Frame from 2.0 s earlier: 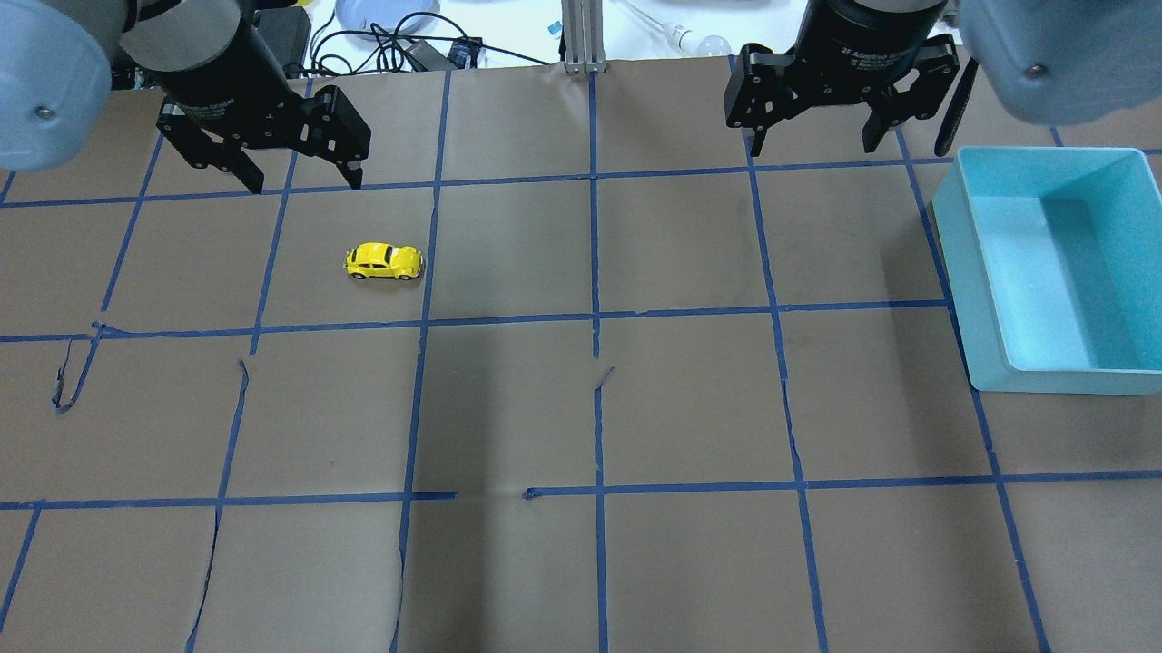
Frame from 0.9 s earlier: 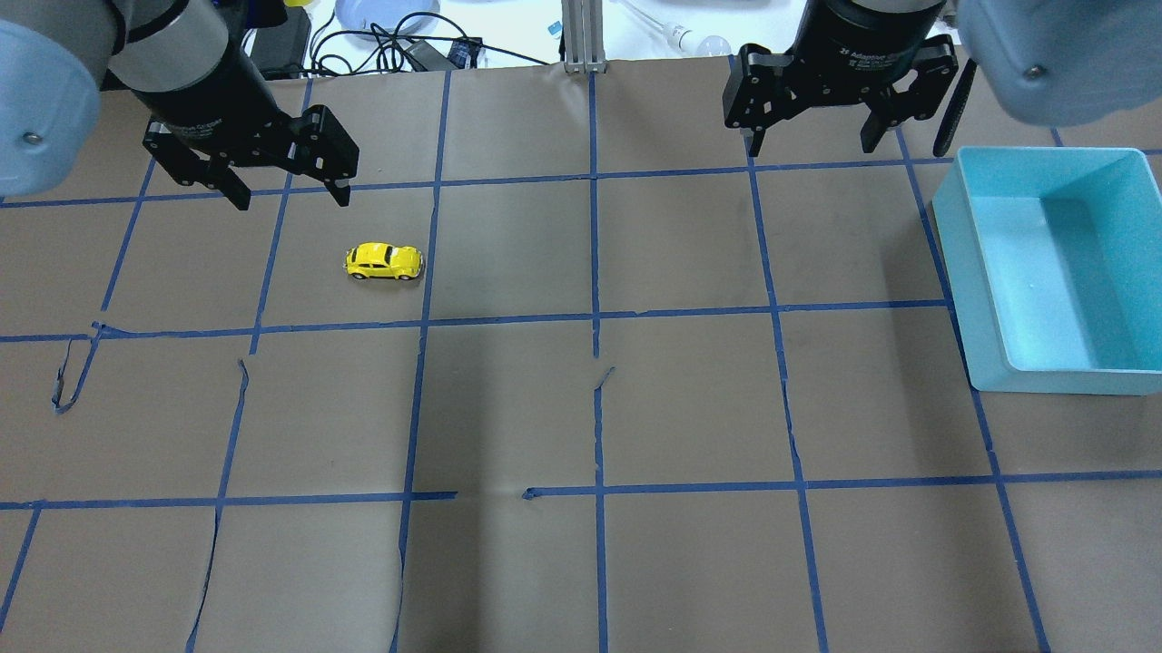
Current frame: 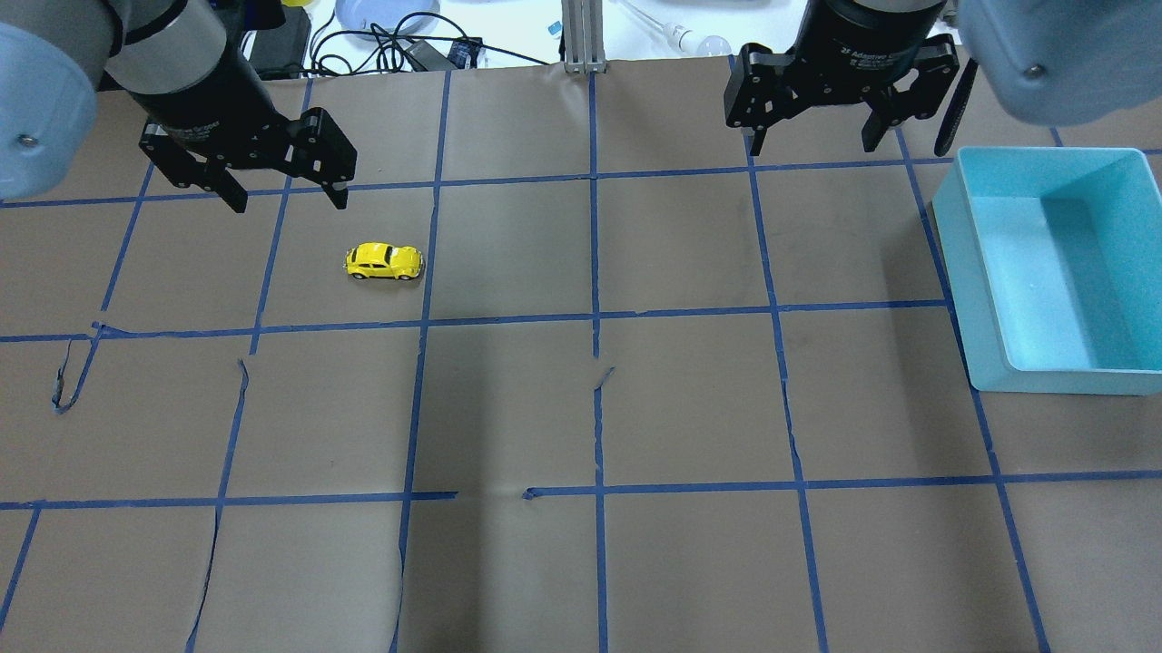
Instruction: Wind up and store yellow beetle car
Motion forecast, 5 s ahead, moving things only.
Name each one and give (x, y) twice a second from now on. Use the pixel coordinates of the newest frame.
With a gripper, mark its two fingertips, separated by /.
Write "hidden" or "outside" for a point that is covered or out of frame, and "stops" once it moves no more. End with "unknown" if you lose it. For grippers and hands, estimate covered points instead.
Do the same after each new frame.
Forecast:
robot's left gripper: (248, 206)/(340, 201) (248, 210)/(339, 205) (254, 217)/(344, 212) (271, 227)/(356, 217) (303, 248)/(366, 200) (324, 269)/(358, 210) (356, 271)/(374, 215) (382, 277)/(395, 224) (386, 283)/(398, 234) (385, 277)/(392, 243) (385, 275)/(391, 243)

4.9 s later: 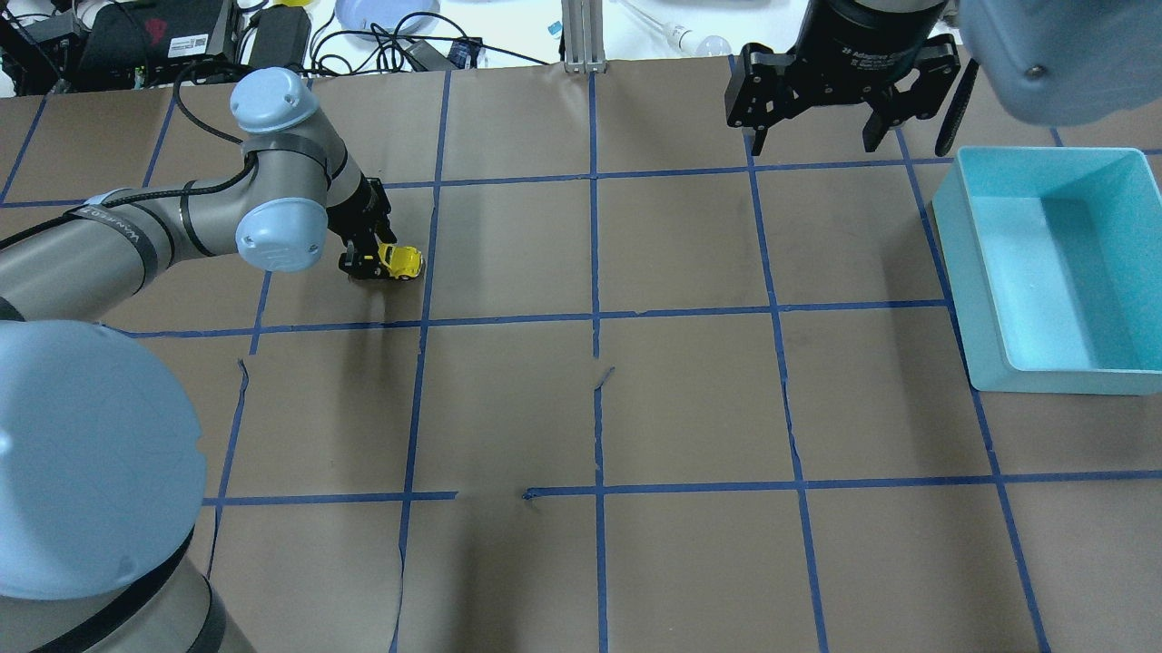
yellow beetle toy car: (383, 261) (402, 254) (421, 247) (428, 250) (429, 257) (419, 261) (394, 262) (370, 266) (358, 269) (348, 273) (423, 271)
robot's left gripper: (385, 276)/(391, 242) (388, 270)/(393, 246) (413, 259)/(415, 235) (444, 257)/(445, 233) (442, 265)/(443, 242) (422, 269)/(423, 246) (397, 271)/(399, 248) (372, 275)/(375, 252) (351, 280)/(356, 257) (333, 285)/(338, 260) (322, 280)/(333, 231)

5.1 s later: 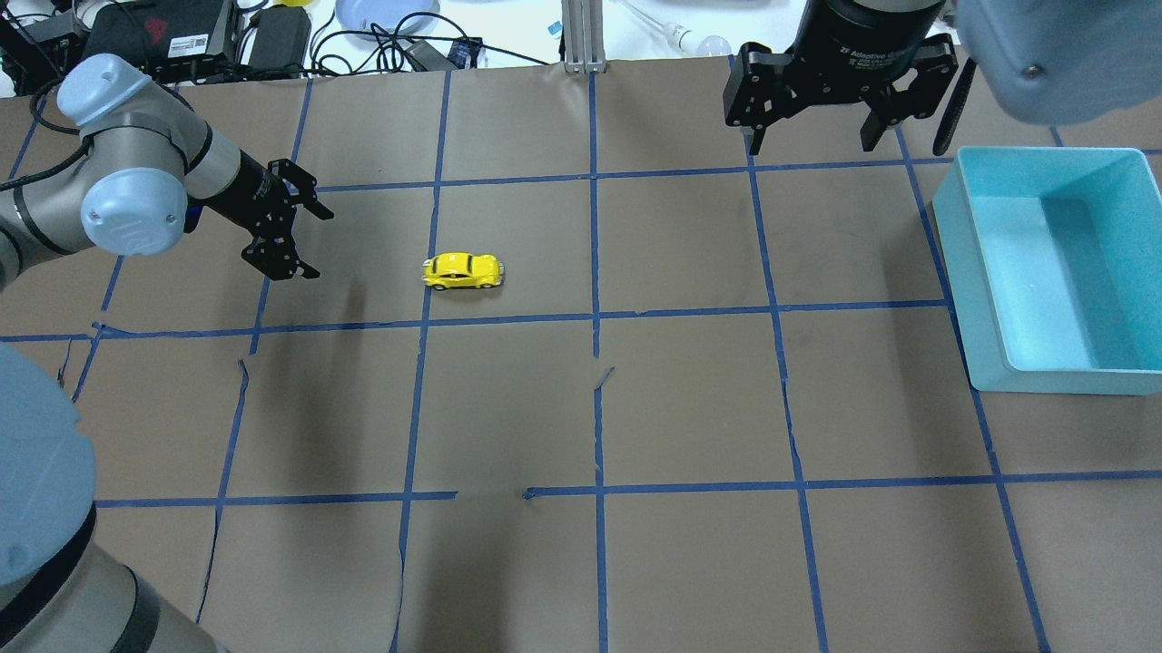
yellow beetle toy car: (463, 270) (715, 263) (875, 252) (875, 252) (875, 252) (875, 252) (875, 252) (875, 252) (877, 243) (880, 228) (883, 213)
robot's left gripper: (318, 275)/(330, 222) (276, 248)/(301, 193) (148, 196)/(218, 149) (99, 160)/(189, 126) (179, 155)/(275, 134) (234, 199)/(328, 185) (248, 210)/(340, 203) (248, 219)/(341, 213) (247, 217)/(340, 210) (246, 224)/(337, 222) (246, 234)/(337, 232)
robot's right gripper: (756, 145)/(860, 142) (756, 145)/(860, 142) (756, 145)/(861, 142) (753, 143)/(858, 140) (743, 171)/(838, 157) (758, 221)/(823, 189) (810, 227)/(837, 178) (855, 230)/(858, 177) (872, 256)/(869, 207) (876, 262)/(874, 225) (877, 233)/(876, 207)

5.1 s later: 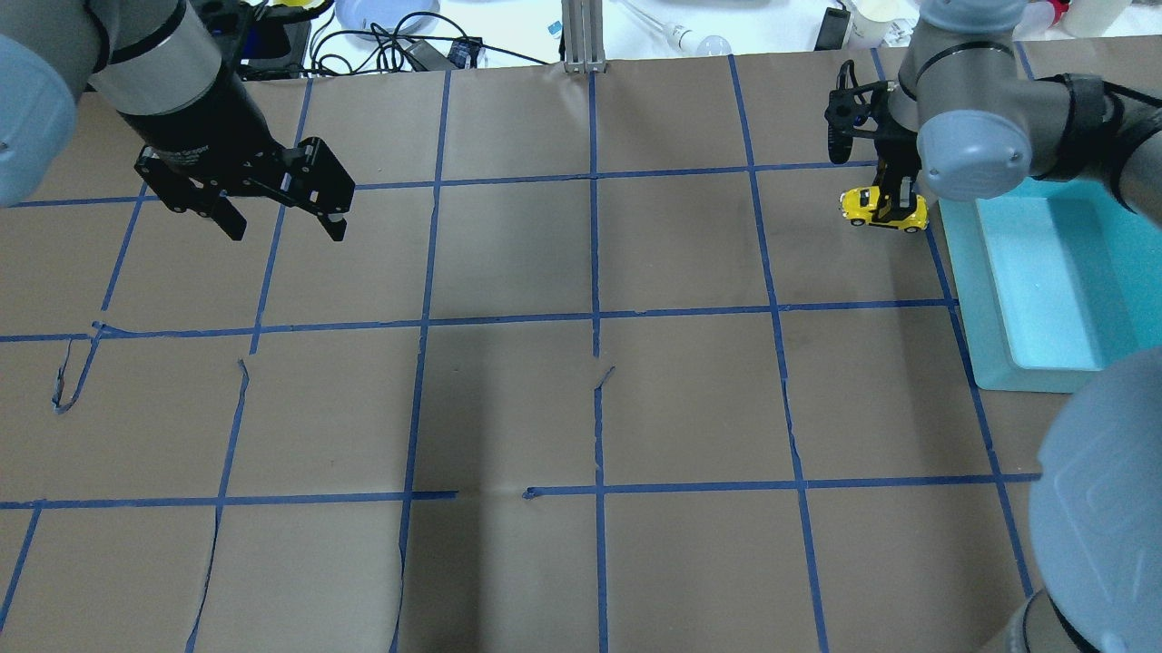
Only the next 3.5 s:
yellow beetle toy car: (884, 209) (970, 190) (1037, 220) (1045, 253) (1039, 263) stops
robot's right gripper: (881, 219)/(881, 192) (970, 193)/(970, 163) (1058, 231)/(1050, 203) (1054, 262)/(1044, 235) (1067, 257)/(1052, 212) (1095, 214)/(1092, 148) (1048, 171)/(1094, 108) (858, 156)/(950, 118)

